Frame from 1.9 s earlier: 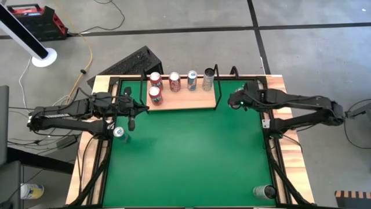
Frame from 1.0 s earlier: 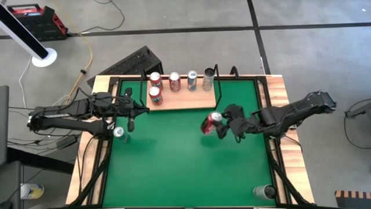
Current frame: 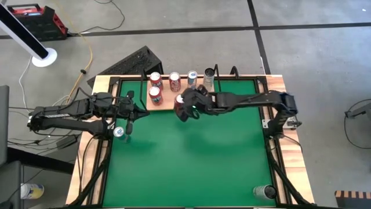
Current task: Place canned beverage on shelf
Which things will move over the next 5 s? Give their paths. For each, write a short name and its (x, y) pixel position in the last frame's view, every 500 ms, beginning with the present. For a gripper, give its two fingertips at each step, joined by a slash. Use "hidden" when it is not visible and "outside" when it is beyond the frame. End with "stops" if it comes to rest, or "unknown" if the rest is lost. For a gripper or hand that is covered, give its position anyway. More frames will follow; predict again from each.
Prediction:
dark red Dr Pepper can: (180, 104) (177, 100) (174, 96) stops
robot's left gripper: (150, 113)/(150, 113) (150, 112)/(150, 112) (150, 110)/(150, 110) (150, 110)/(150, 110) (150, 110)/(150, 110) (150, 110)/(150, 110) (150, 111)/(150, 111) (150, 111)/(150, 111) (146, 121)/(146, 121) (127, 126)/(126, 129) (124, 124)/(121, 137)
robot's right gripper: (178, 103)/(186, 94) (173, 95)/(181, 87) (171, 92)/(179, 85) (170, 96)/(177, 88) (171, 94)/(179, 87) (171, 95)/(178, 87) (171, 97)/(180, 87) (171, 94)/(181, 83) (177, 104)/(184, 91) (177, 119)/(184, 105) (176, 116)/(183, 101)

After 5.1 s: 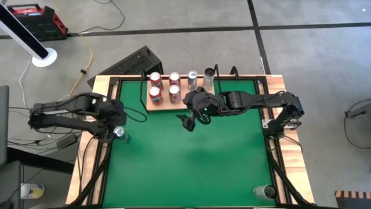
slim teal can: (122, 135) (123, 135) (136, 132) (157, 128) (179, 123) (186, 110) (194, 96) stops
robot's left gripper: (124, 125)/(121, 138) (123, 125)/(121, 138) (123, 130)/(122, 138) (136, 126)/(135, 134) (177, 117)/(175, 126) (196, 102)/(195, 110) (193, 91)/(192, 99) (190, 91)/(189, 99) (191, 90)/(190, 99) (191, 88)/(190, 98) (194, 87)/(193, 97)
robot's right gripper: (176, 115)/(184, 101) (179, 113)/(185, 97) (183, 108)/(189, 93) (191, 108)/(197, 92) (220, 110)/(228, 95) (231, 109)/(241, 94) (231, 104)/(242, 90) stops

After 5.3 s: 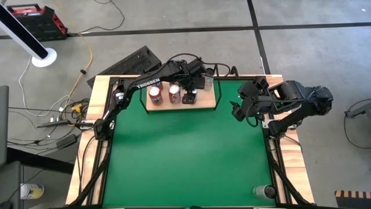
robot's left gripper: (196, 86)/(195, 96) (199, 79)/(198, 90) (170, 75)/(171, 86) (149, 89)/(151, 94) (142, 96)/(142, 97) (143, 97)/(143, 97) stops
robot's right gripper: (231, 101)/(242, 87) (229, 103)/(240, 90) (205, 110)/(211, 96) (196, 110)/(198, 102) (193, 100)/(193, 99) (194, 101)/(194, 100) (192, 98)/(193, 98) (192, 94)/(192, 94) (193, 96)/(193, 95) (194, 93)/(194, 93) (196, 101)/(196, 101)

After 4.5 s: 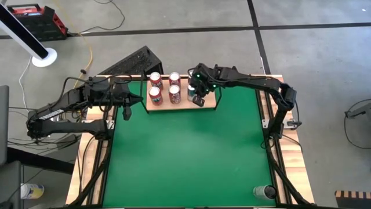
tall silver can with black top: (264, 192) (264, 192) (264, 192) (264, 192) hidden (264, 192) (264, 192) (264, 192) (264, 192) (264, 192) (258, 186)
robot's left gripper: (144, 98)/(144, 98) (144, 99)/(144, 99) (144, 103)/(144, 103) (145, 105)/(145, 105) (156, 101)/(156, 101) (169, 106)/(169, 106) (171, 110)/(171, 110) stops
robot's right gripper: (194, 93)/(194, 93) (196, 101)/(196, 101) (212, 138)/(212, 138) (239, 182)/(240, 182) (258, 190)/(258, 190) (269, 191)/(270, 189) (273, 196)/(277, 183) (274, 197)/(279, 179) (273, 199)/(275, 180) (270, 200)/(272, 181) (266, 196)/(268, 183)

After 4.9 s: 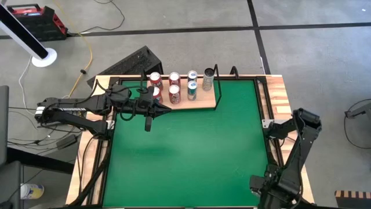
tall silver can with black top: (262, 190) (240, 171) (219, 152) (219, 124) (217, 117) (214, 116) stops
robot's left gripper: (171, 110)/(171, 110) (170, 114)/(170, 114) (167, 124)/(167, 124) (161, 132)/(161, 132) (161, 132)/(161, 132) (163, 128)/(163, 128) (164, 125)/(164, 125) (164, 122)/(164, 122) (166, 121)/(166, 121) stops
robot's right gripper: (266, 197)/(268, 182) (258, 191)/(261, 178) (226, 155)/(233, 146) (217, 124)/(227, 121) (213, 118)/(222, 115) (210, 119)/(219, 113) (210, 119)/(220, 111) (213, 124)/(219, 113) (218, 133)/(220, 120) (220, 130)/(219, 116) (218, 118)/(211, 105)

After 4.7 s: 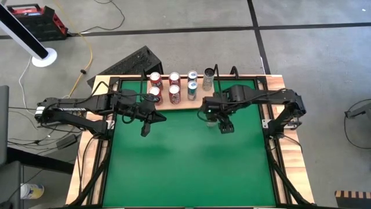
robot's right gripper: (220, 124)/(218, 109) (218, 120)/(210, 108) (218, 118)/(211, 106) (217, 119)/(210, 107) (217, 120)/(211, 109) (216, 118)/(215, 109) (211, 117)/(218, 111) (204, 113)/(214, 110) (202, 113)/(214, 109) (198, 110)/(208, 103) (210, 121)/(202, 109)

